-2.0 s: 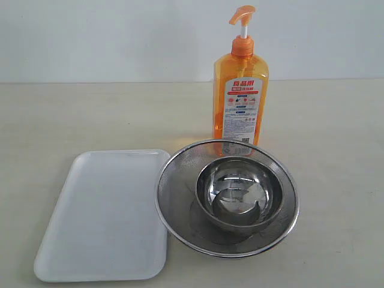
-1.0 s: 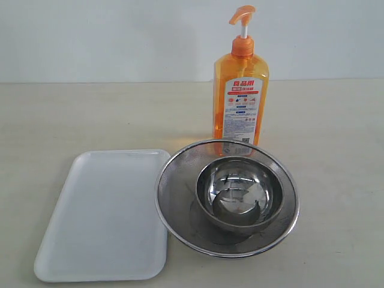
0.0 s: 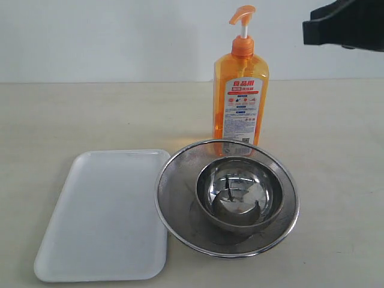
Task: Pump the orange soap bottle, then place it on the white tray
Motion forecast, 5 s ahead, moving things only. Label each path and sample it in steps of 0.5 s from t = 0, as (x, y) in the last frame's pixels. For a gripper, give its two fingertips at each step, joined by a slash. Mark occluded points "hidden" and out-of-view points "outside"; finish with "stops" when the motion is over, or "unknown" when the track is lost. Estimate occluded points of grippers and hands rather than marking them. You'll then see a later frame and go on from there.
orange soap pump bottle: (240, 97) (240, 97) (240, 97) (240, 97) (240, 97) (240, 97) (240, 97) (239, 97) (238, 98) (230, 98) (229, 97)
robot's right gripper: (316, 15)/(318, 15) (313, 58)/(315, 58) (316, 61)/(317, 61) (274, 53)/(309, 38) (259, 81)/(281, 61) (250, 92)/(271, 66) (247, 93)/(267, 63) (229, 94)/(245, 64) (219, 101)/(234, 72) (216, 97)/(227, 74) (215, 95)/(227, 74)

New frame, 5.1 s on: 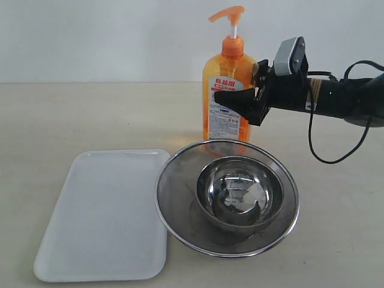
orange soap pump bottle: (229, 97) (235, 94) (284, 55) (312, 92) (339, 129) (347, 152) (328, 155) (313, 159) (309, 159) stops
steel mesh strainer: (227, 198) (227, 198) (227, 198) (227, 198) (227, 198) (227, 198) (226, 198) (225, 199) (220, 200) stops
small steel bowl: (239, 194) (239, 194) (239, 194) (239, 194) (239, 194) (239, 194) (239, 195) (237, 195) (233, 196) stops
robot's right gripper: (215, 93)/(228, 72) (220, 84)/(235, 66) (262, 42)/(293, 21) (319, 84)/(362, 63) (344, 132)/outside (318, 139)/(364, 117) (290, 152)/(331, 127) (285, 156)/(323, 127) (279, 158)/(316, 128) (279, 157)/(317, 128) (276, 157)/(313, 128)

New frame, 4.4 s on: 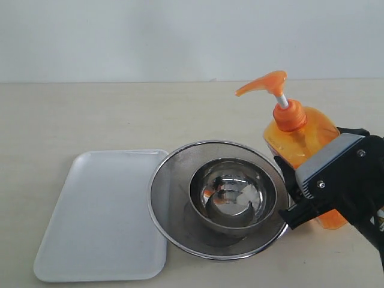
robot's left gripper: outside outside outside (35, 1)/(36, 0) (194, 58)/(195, 59) (235, 92)/(236, 94) (232, 94)/(234, 95) (231, 76)/(232, 78) (256, 68)/(258, 70) (257, 81)/(259, 83) (266, 90)/(268, 91)
robot's right gripper: (279, 157)/(317, 128) (276, 157)/(313, 128) (276, 158)/(313, 128) (276, 158)/(313, 128) (273, 159)/(309, 129) (272, 161)/(308, 129) (272, 161)/(307, 130) (278, 160)/(313, 129) (281, 160)/(317, 129) (277, 162)/(311, 130) (281, 162)/(316, 130)

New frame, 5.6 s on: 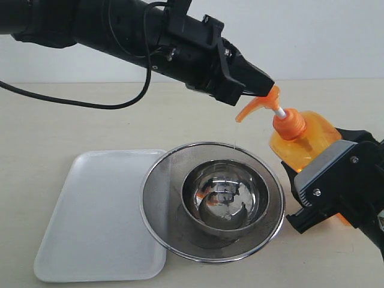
orange soap pump bottle: (318, 161) (319, 163) (301, 163) (299, 162) (311, 162) (317, 162) (318, 164) (303, 161) (303, 158) stops
robot's left gripper: (271, 91)/(273, 93) (273, 98)/(275, 100) (245, 42)/(247, 44) (255, 88)/(257, 90) (271, 102)/(272, 103) (273, 107)/(275, 109) (273, 110)/(275, 111) (267, 81)/(268, 83) outside outside outside
robot's right gripper: (282, 161)/(317, 130) (285, 163)/(319, 132) (265, 166)/(298, 132) (266, 166)/(299, 132) (277, 163)/(311, 130) (279, 163)/(313, 131) (281, 164)/(315, 132) (266, 163)/(301, 129) (270, 156)/(307, 126) stops

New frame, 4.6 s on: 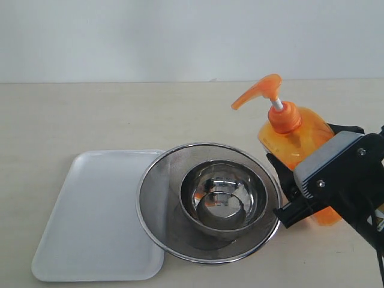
orange soap pump bottle: (304, 158) (304, 157) (305, 157) (307, 156) (318, 156) (320, 156) (320, 156) (320, 156) (320, 156) (321, 154) (320, 153)
robot's right gripper: (271, 155)/(308, 125) (272, 153)/(310, 124) (272, 153)/(310, 124) (273, 152)/(312, 124) (291, 138)/(335, 126) (298, 135)/(343, 130) (289, 145)/(341, 139) (286, 155)/(340, 152) (286, 158)/(340, 154) (283, 166)/(327, 162) (284, 165)/(325, 160)

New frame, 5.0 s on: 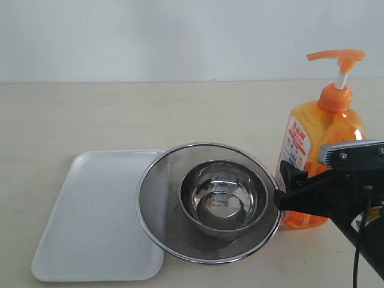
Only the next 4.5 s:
orange soap pump bottle: (320, 153) (319, 100) (309, 53) (193, 83) (77, 113) (89, 139) (98, 152) (91, 152) stops
robot's right gripper: (284, 165)/(325, 160) (288, 137)/(331, 132) (275, 54)/(324, 44) (65, 45)/(126, 25) (50, 120)/(100, 106) (83, 151)/(126, 141) (81, 161)/(124, 151) (62, 152)/(130, 139) (36, 141)/(116, 120) (15, 157)/(102, 122)

